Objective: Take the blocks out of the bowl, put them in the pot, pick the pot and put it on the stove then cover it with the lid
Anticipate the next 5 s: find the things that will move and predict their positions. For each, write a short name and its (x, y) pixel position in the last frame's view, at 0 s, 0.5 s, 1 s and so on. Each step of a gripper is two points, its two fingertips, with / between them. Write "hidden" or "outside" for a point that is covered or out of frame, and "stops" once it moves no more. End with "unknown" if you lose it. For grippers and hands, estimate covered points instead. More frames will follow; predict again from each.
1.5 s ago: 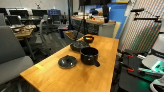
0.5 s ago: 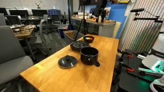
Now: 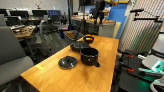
orange block: (91, 39) (91, 39) (91, 39) (91, 39) (91, 39) (91, 39) (92, 38) (91, 35) (88, 32) (89, 36) (95, 46)
yellow block: (88, 39) (88, 39) (88, 39) (88, 39) (88, 39) (89, 38) (90, 38) hidden (90, 32) (90, 34) hidden
gripper: (101, 24)/(96, 24) (98, 26)/(93, 26) (97, 32)/(91, 31) (96, 33)/(90, 33) (93, 38)/(88, 38) (92, 41)/(87, 41) (94, 41)/(89, 41) (93, 37)/(89, 37) (90, 31)/(85, 31) (91, 36)/(87, 37) (97, 46)/(95, 48)

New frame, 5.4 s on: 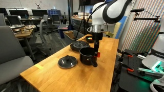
orange block: (98, 55) (92, 51) (88, 48) (87, 48) (91, 49) (94, 53) (94, 56) hidden hidden hidden hidden
yellow block: hidden hidden hidden hidden hidden (94, 54) (93, 55) (91, 56) stops
gripper: (97, 53)/(96, 56) (90, 50)/(89, 53) (88, 46)/(87, 48) (87, 46)/(86, 48) (90, 47)/(89, 50) (94, 51)/(95, 55) (91, 52)/(92, 56) (91, 48)/(91, 53) (90, 31)/(88, 33) (91, 31)/(88, 34) (97, 28)/(93, 28)

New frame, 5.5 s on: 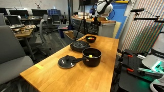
yellow block: (90, 38) (90, 38) (90, 38) (90, 36) (90, 34) (89, 32) (87, 36) (94, 48) (96, 52) (93, 52) (91, 53)
green block: (89, 38) (89, 38) (89, 38) (89, 36) (89, 33) (89, 30) (87, 36) (94, 49) (97, 54) (96, 55) (94, 55)
gripper: (97, 29)/(92, 29) (95, 33)/(90, 33) (93, 38)/(88, 38) (92, 40)/(88, 40) (91, 38)/(87, 38) (90, 33)/(87, 33) (88, 37)/(86, 38) (96, 49)/(96, 52) (97, 55)/(98, 59) (93, 52)/(94, 56) (91, 49)/(92, 54)

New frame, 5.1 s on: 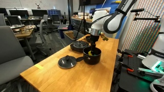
red block: hidden (92, 39) (92, 39) (92, 39) (92, 39) (92, 39) (91, 39) (91, 38) (90, 35) (90, 30) (90, 29)
gripper: (91, 48)/(92, 53) (92, 33)/(91, 38) (97, 27)/(94, 29) (97, 29)/(93, 31) (96, 32)/(91, 32) (94, 36)/(89, 36) (96, 39)/(91, 39) (93, 41)/(89, 41) (92, 38)/(88, 38) (92, 31)/(88, 31) (91, 29)/(88, 31)

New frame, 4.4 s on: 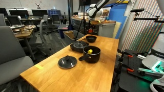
red block: (90, 31) (90, 28) (91, 36) (91, 44) (91, 50) (92, 52) (93, 52) (94, 52) stops
gripper: (92, 32)/(88, 32) (91, 29)/(88, 30) (92, 37)/(91, 39) (96, 49)/(95, 52) (93, 48)/(92, 51) (93, 45)/(92, 49) (95, 30)/(92, 32) (96, 29)/(93, 30) (96, 27)/(91, 27) (94, 35)/(89, 35) (95, 40)/(89, 39)

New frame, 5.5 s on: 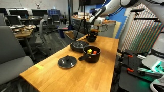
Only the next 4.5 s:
small black bowl: (91, 39) (88, 39) stops
orange block: hidden hidden (87, 39) (87, 38) (87, 38) (86, 37) (91, 47) hidden hidden hidden
gripper: (94, 40)/(90, 40) (90, 41)/(87, 41) (89, 40)/(86, 40) (88, 36)/(85, 36) (86, 30)/(83, 30) (86, 34)/(84, 35) (92, 46)/(90, 47) (93, 46)/(91, 49) (94, 29)/(91, 31) (93, 28)/(89, 29)

